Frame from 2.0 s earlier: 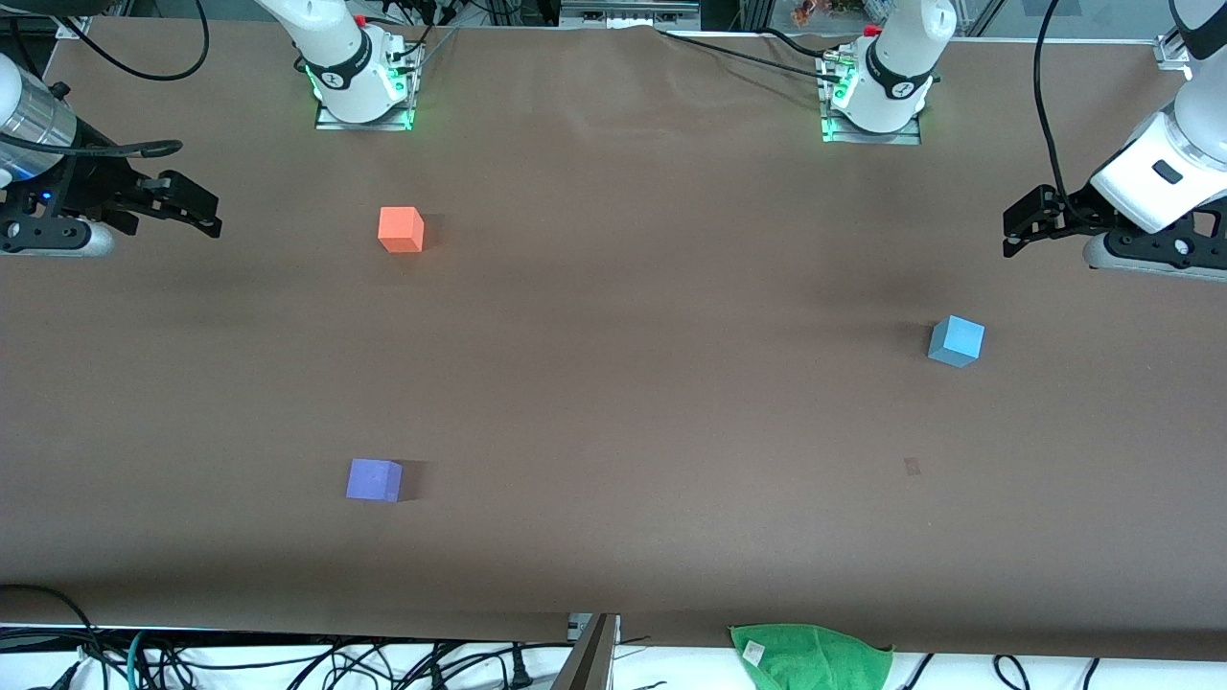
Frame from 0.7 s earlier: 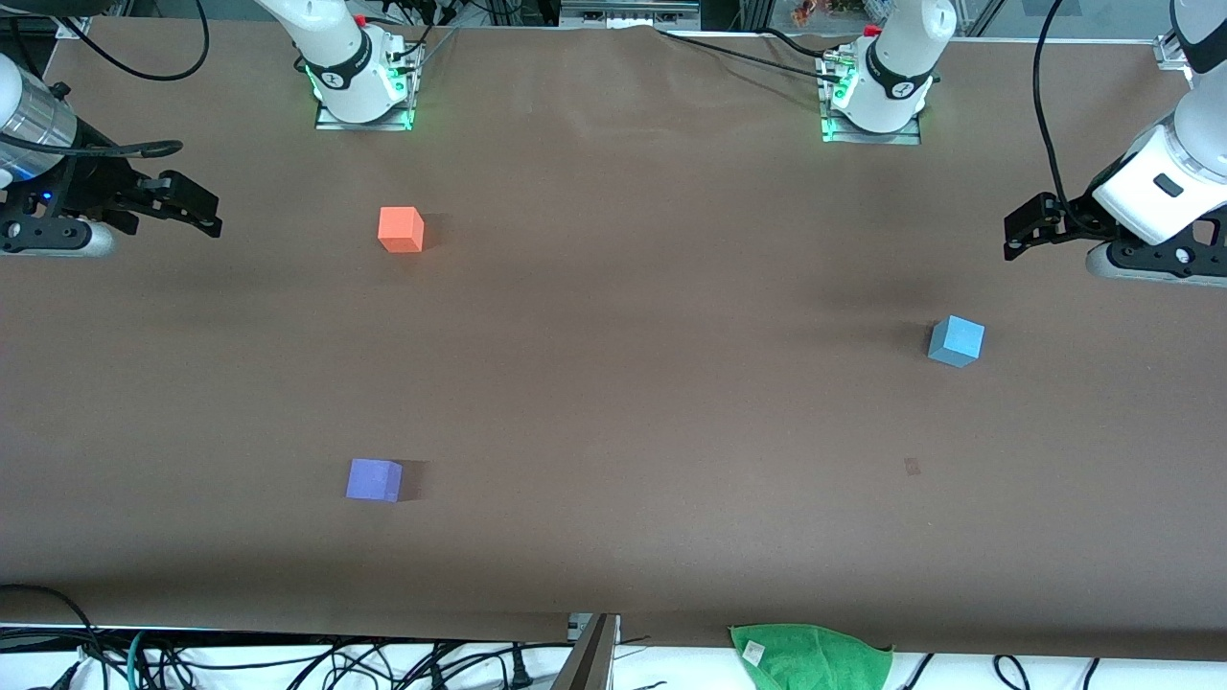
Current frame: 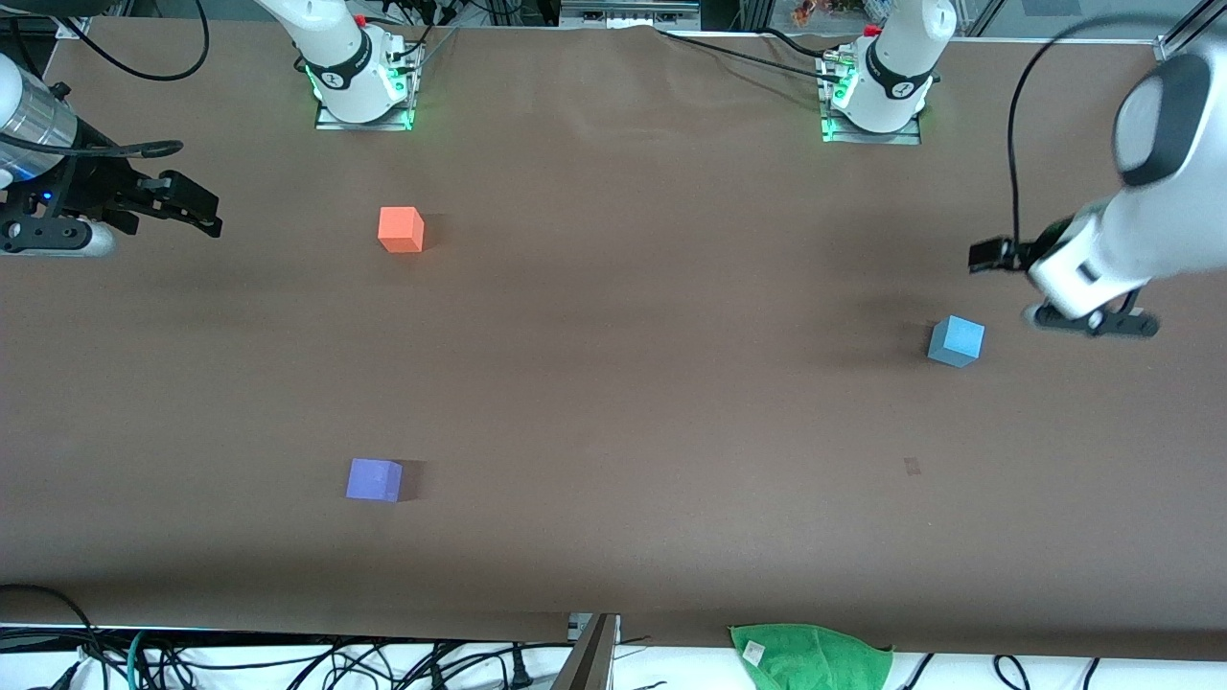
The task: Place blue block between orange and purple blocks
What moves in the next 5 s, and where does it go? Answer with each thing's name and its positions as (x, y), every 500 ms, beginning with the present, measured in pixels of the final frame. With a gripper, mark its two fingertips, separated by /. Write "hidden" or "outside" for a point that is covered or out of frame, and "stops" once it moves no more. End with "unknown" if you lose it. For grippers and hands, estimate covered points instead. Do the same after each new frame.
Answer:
light blue block: (957, 341) (957, 341) (957, 341) (957, 341) (957, 341) (957, 341) (903, 338) (811, 326) hidden (635, 314) (635, 314)
robot's left gripper: (976, 264)/(1043, 270) (965, 341)/(1020, 359) (933, 336)/(983, 353) (936, 334)/(985, 354) (929, 328)/(976, 348) (943, 336)/(972, 348) (909, 323)/(937, 338) (778, 301)/(808, 310) (634, 309)/(663, 314) (617, 312)/(651, 315) (626, 293)/(678, 297)
robot's right gripper: (140, 228)/(215, 230) (140, 228)/(215, 230) (140, 228)/(215, 230) (140, 228)/(215, 230) (140, 228)/(216, 230) (142, 228)/(217, 230) (145, 230)/(220, 232) (159, 237)/(231, 239) (185, 262)/(254, 263) (215, 281)/(279, 281) (240, 283)/(304, 280)

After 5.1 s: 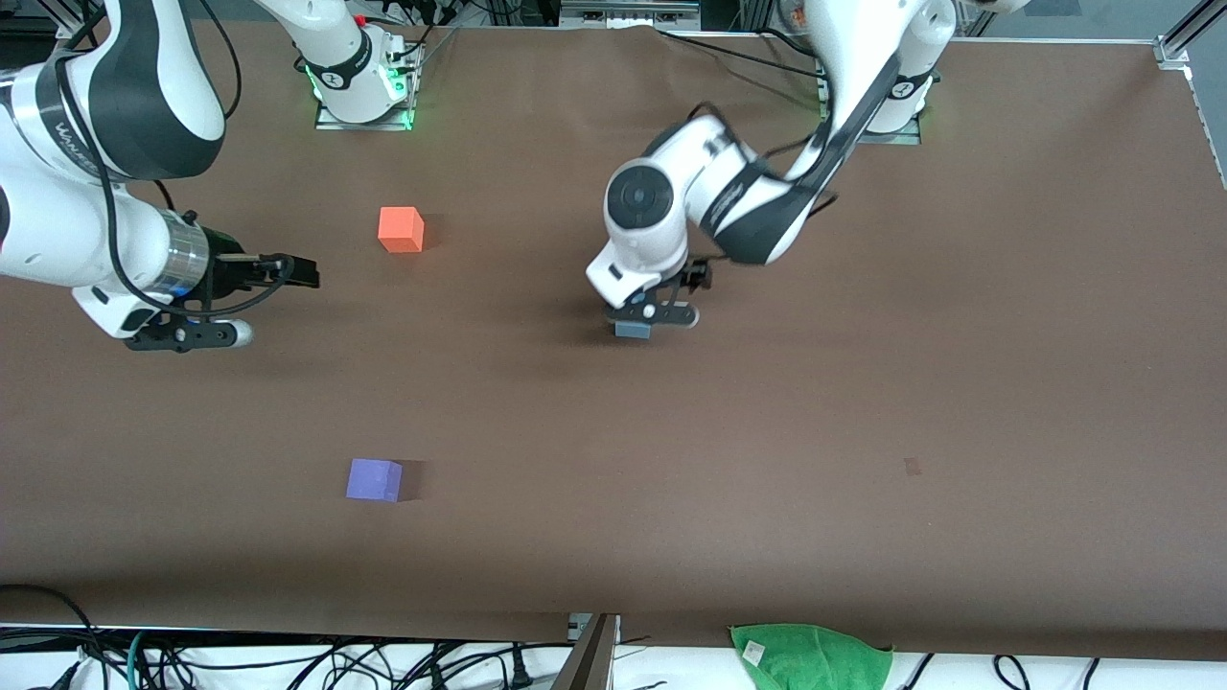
light blue block: (635, 314) (635, 314) (635, 314) (635, 314) (635, 314) (633, 316) (588, 340) (442, 358) (396, 338) (388, 340) (385, 343)
robot's left gripper: (636, 281)/(690, 284) (781, 263)/(849, 246) (935, 266)/(1008, 247) (954, 264)/(1029, 261) (963, 244)/(1036, 245) (971, 240)/(1046, 241) (976, 240)/(1052, 241) (979, 241)/(1055, 242) (1005, 243)/(1081, 245) stops
robot's right gripper: (254, 283)/(316, 281) (430, 297)/(487, 307) (581, 301)/(630, 316) (599, 297)/(646, 314) (611, 304)/(657, 320) (615, 308)/(655, 320) (571, 341)/(601, 347) (423, 349)/(457, 348) (367, 335)/(397, 334) (376, 336)/(404, 337) (368, 342)/(397, 344)

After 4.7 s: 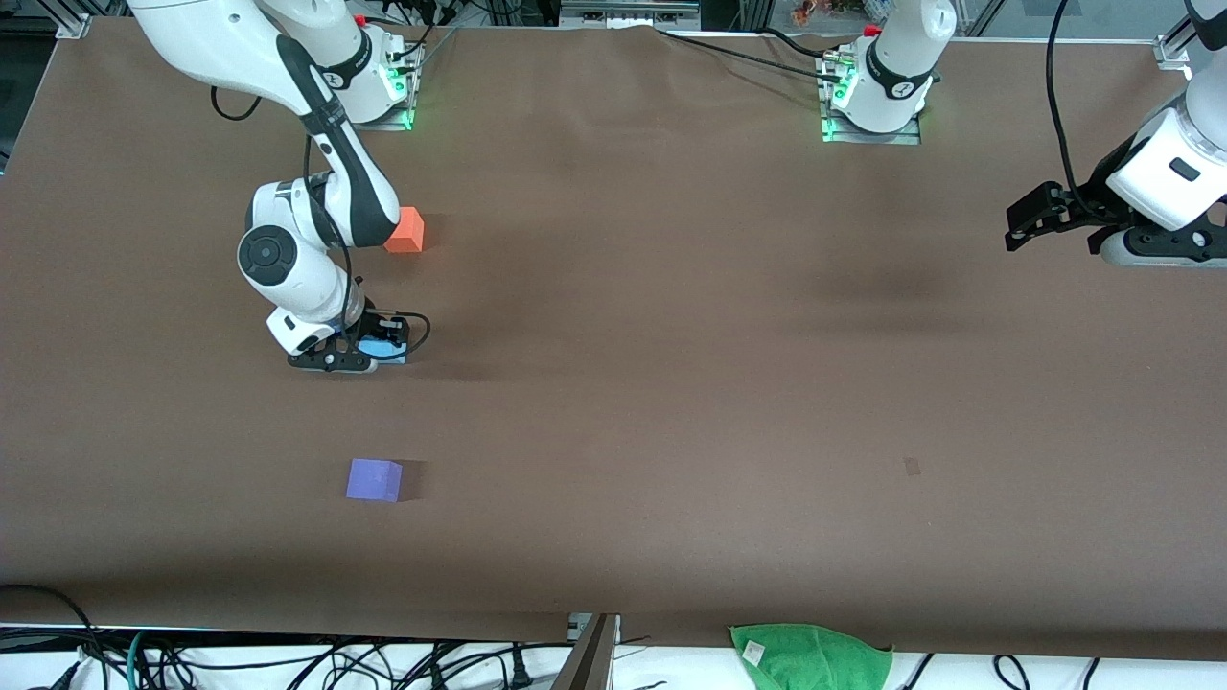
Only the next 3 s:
robot's right gripper: (368, 341)/(397, 343) (369, 342)/(397, 344) (370, 342)/(398, 345) (370, 342)/(399, 345) (356, 346)/(404, 351) (312, 310)/(369, 314) (222, 211)/(288, 214)

